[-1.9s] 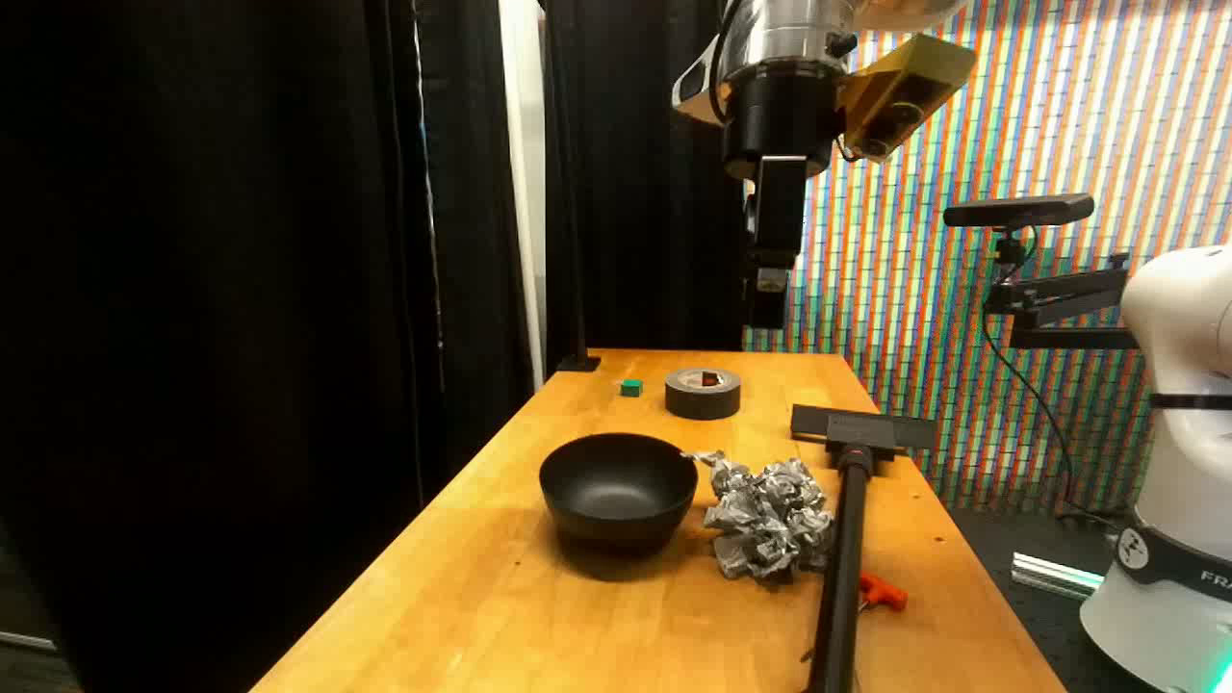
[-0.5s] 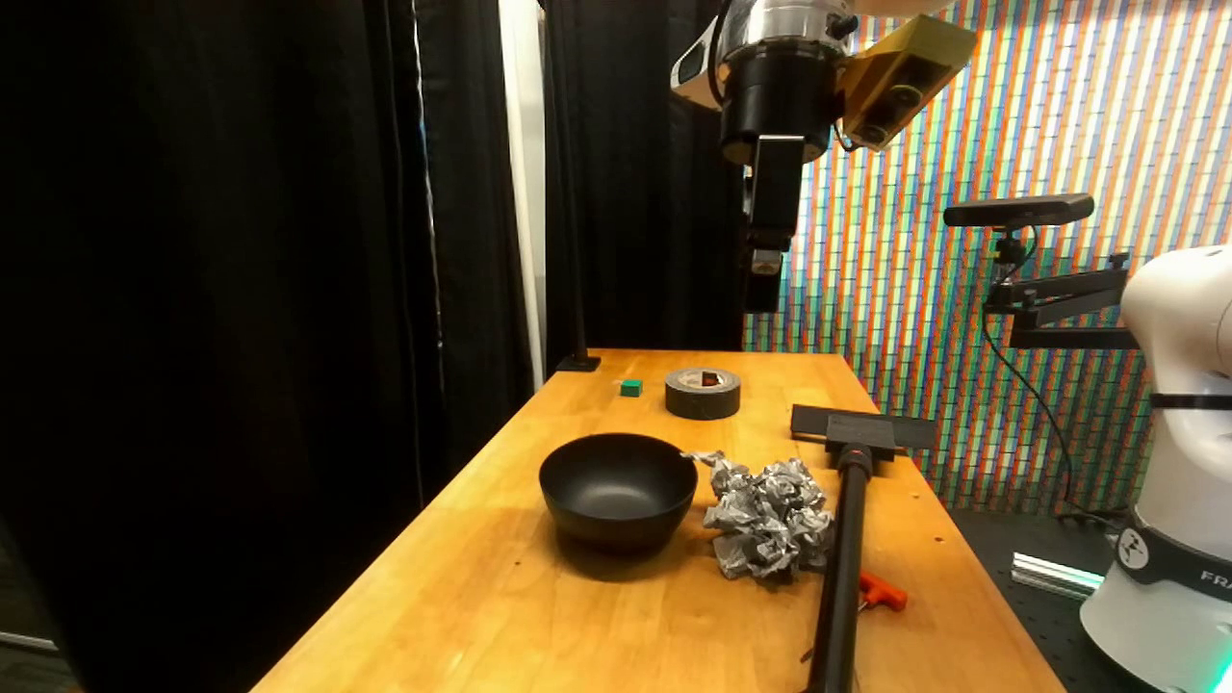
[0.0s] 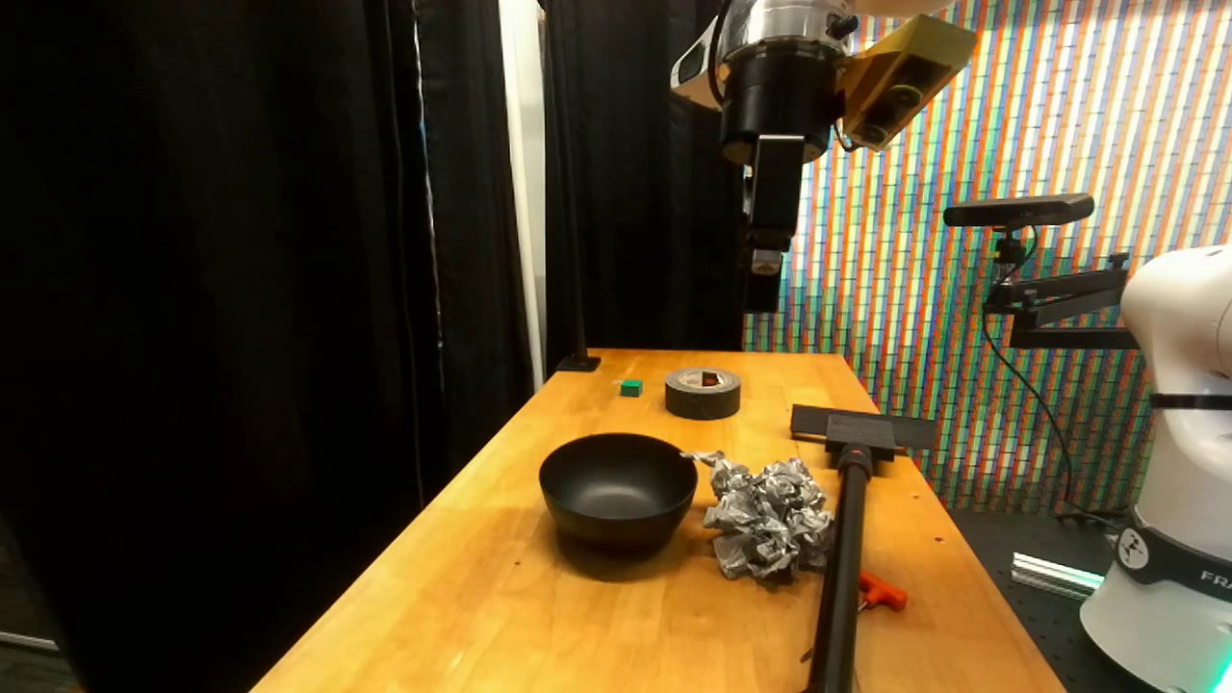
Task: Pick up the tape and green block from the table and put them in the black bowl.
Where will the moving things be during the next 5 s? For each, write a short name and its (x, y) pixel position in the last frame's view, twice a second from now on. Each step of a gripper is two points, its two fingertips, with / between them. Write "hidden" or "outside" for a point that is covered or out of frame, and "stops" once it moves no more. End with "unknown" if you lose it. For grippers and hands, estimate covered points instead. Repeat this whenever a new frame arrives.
gripper: (749, 312)/(759, 312) (749, 312)/(759, 312) (749, 312)/(759, 312) (749, 312)/(759, 312) (749, 312)/(759, 312) (749, 312)/(759, 312) (750, 313)/(760, 314) (753, 323)/(760, 326) (748, 321)/(735, 323) (750, 322)/(726, 324) (762, 290)/(750, 290)

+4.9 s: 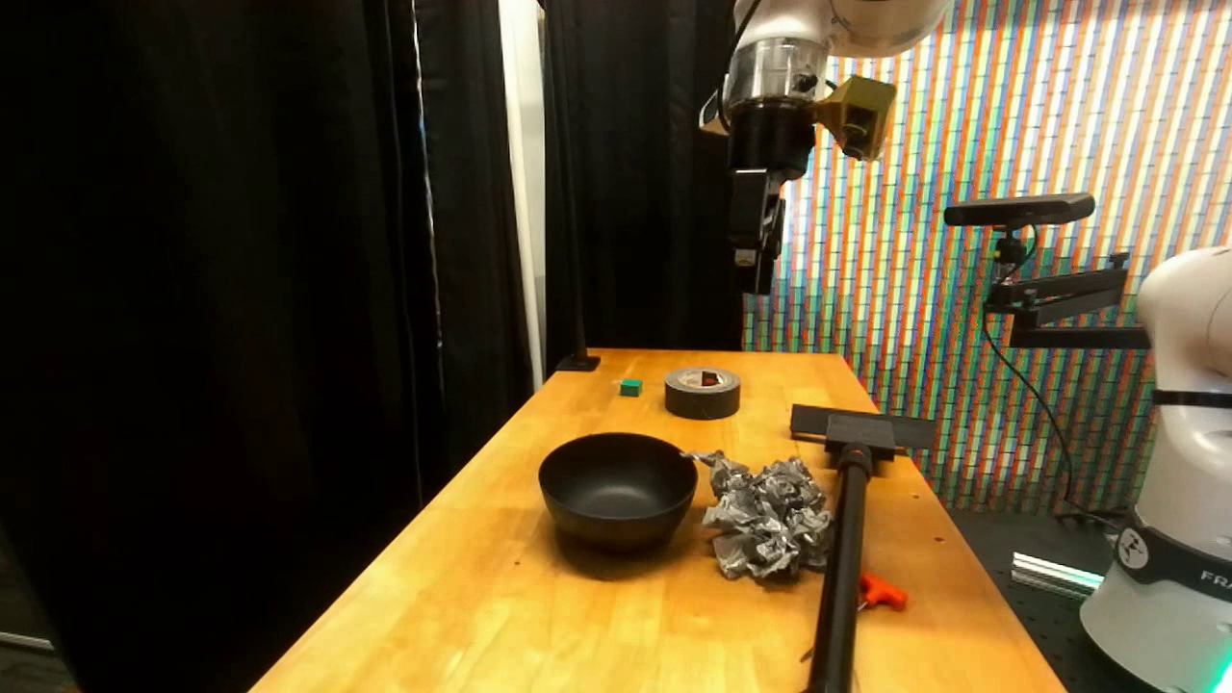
gripper: (759, 296)/(745, 296) (784, 259)/(783, 259) (773, 251)/(783, 253) (748, 275)/(763, 278) (755, 286)/(767, 288) (751, 298)/(765, 301) (719, 315)/(733, 317) (680, 332)/(689, 334) (693, 325)/(695, 326) (706, 327)/(706, 328) (695, 351)/(694, 350)

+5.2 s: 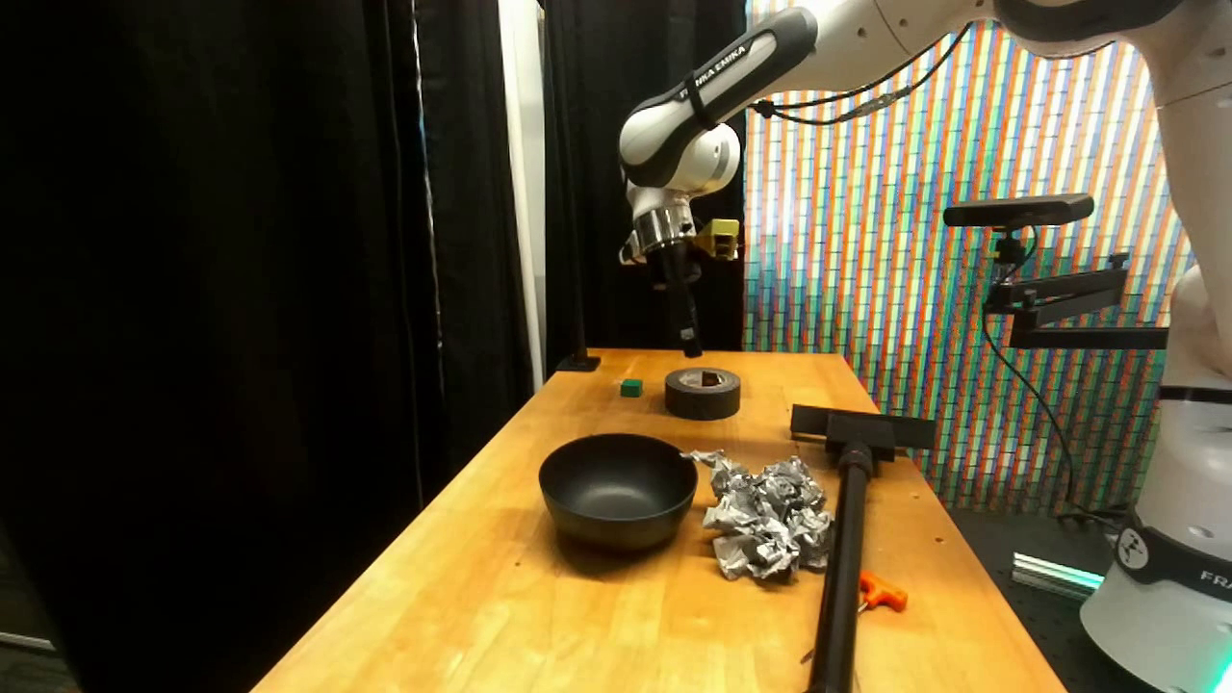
gripper: (698, 357)/(696, 357) (711, 360)/(705, 359) (709, 356)/(699, 352) (710, 362)/(698, 358) (713, 371)/(698, 368) (714, 374)/(697, 371) (709, 381)/(690, 379) (700, 380)/(681, 384) (693, 375)/(674, 385) (695, 378)/(675, 388) (703, 396)/(683, 407)

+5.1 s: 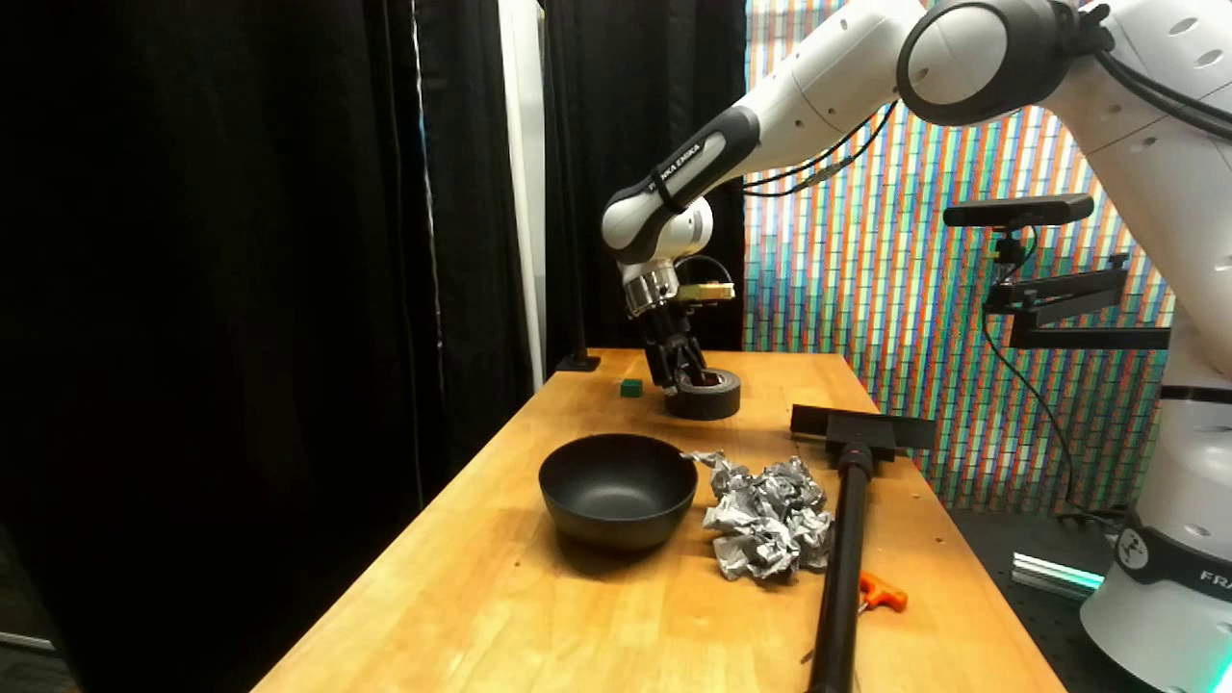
dark grey tape roll: (703, 393) (699, 394) (678, 385) (624, 357) (585, 340) (580, 341) (586, 341) (604, 345) (624, 363) (627, 388) (628, 402)
gripper: (704, 397)/(684, 409) (702, 405)/(691, 412) (679, 397)/(672, 403) (611, 359)/(600, 365) (572, 351)/(559, 359) (565, 354)/(550, 364) (558, 353)/(540, 361) (584, 357)/(565, 366) (608, 376)/(590, 385) (611, 400)/(593, 411) (617, 441)/(601, 454)

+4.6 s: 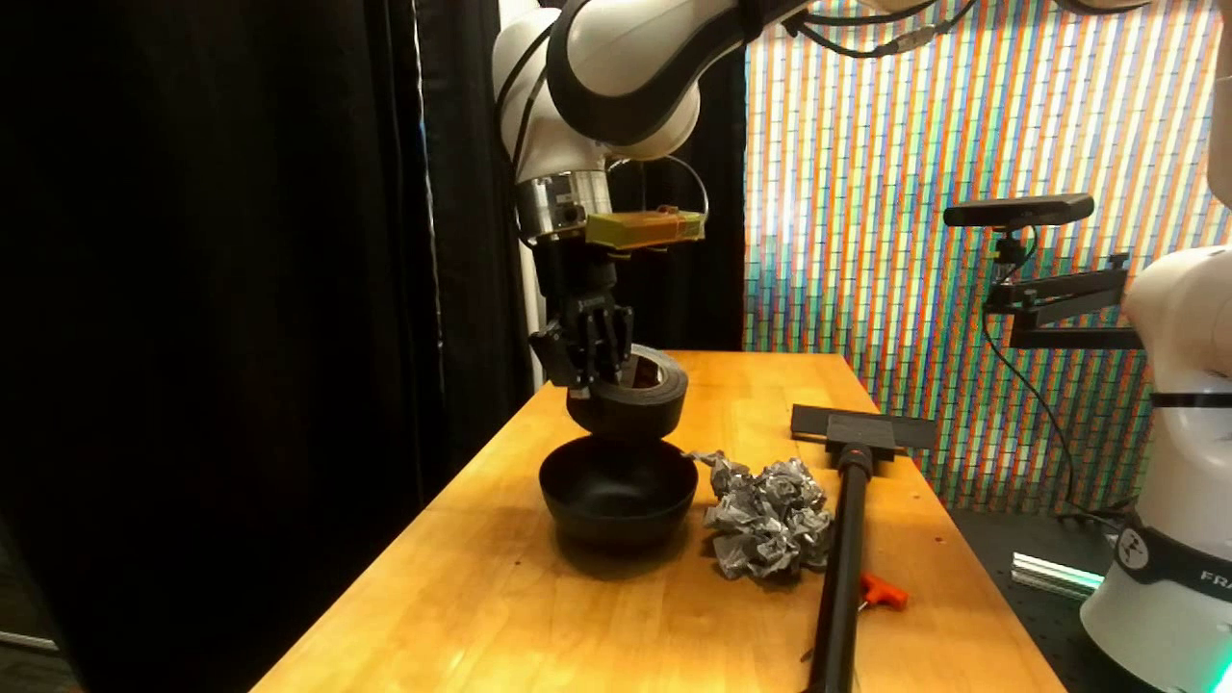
dark grey tape roll: (628, 393) (628, 405) (628, 416) (627, 429) (620, 445) (620, 444) (623, 440) (618, 445) stops
gripper: (612, 407)/(595, 418) (617, 449)/(602, 462) (618, 455)/(605, 470) (621, 428)/(600, 455) (621, 424)/(598, 454) (621, 424)/(598, 454) (623, 415)/(591, 456) (615, 404)/(580, 446) (609, 398)/(571, 438) (605, 367)/(563, 402) (627, 338)/(584, 363)

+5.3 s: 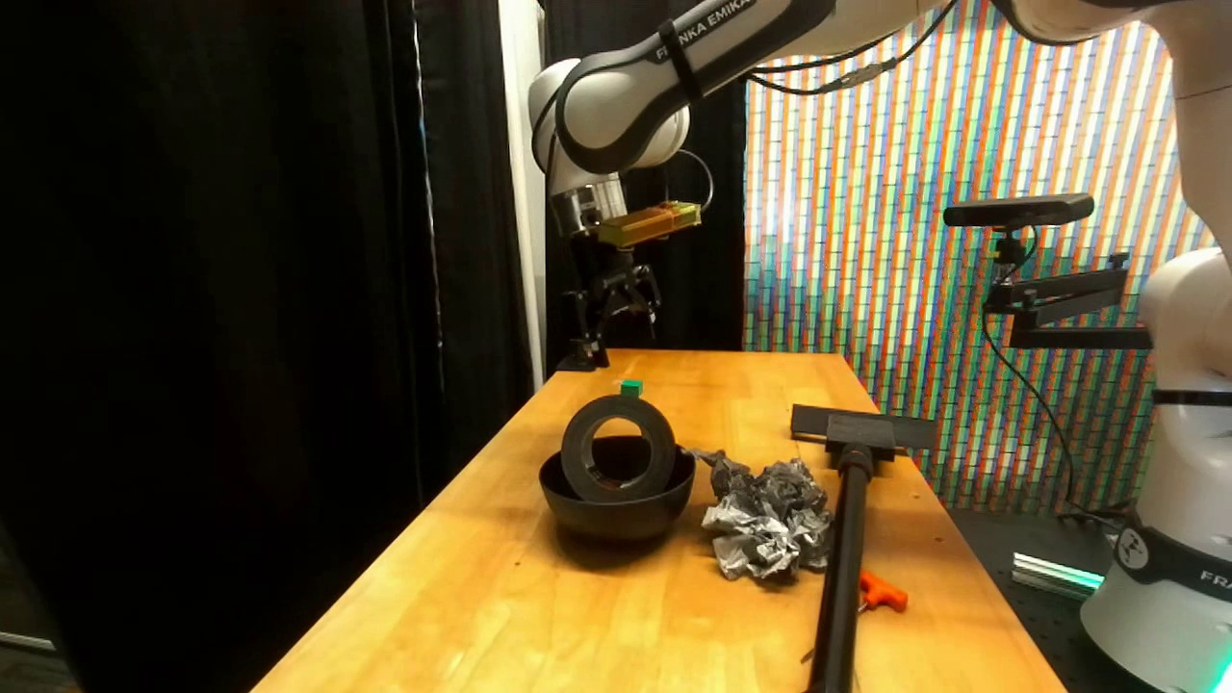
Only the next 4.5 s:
gripper: (647, 342)/(605, 366) (671, 340)/(631, 361) (682, 345)/(643, 363) (686, 346)/(650, 359) (678, 345)/(646, 357) (660, 354)/(629, 367) (654, 360)/(625, 373) (657, 367)/(630, 380) (652, 372)/(627, 385) (644, 382)/(628, 391)

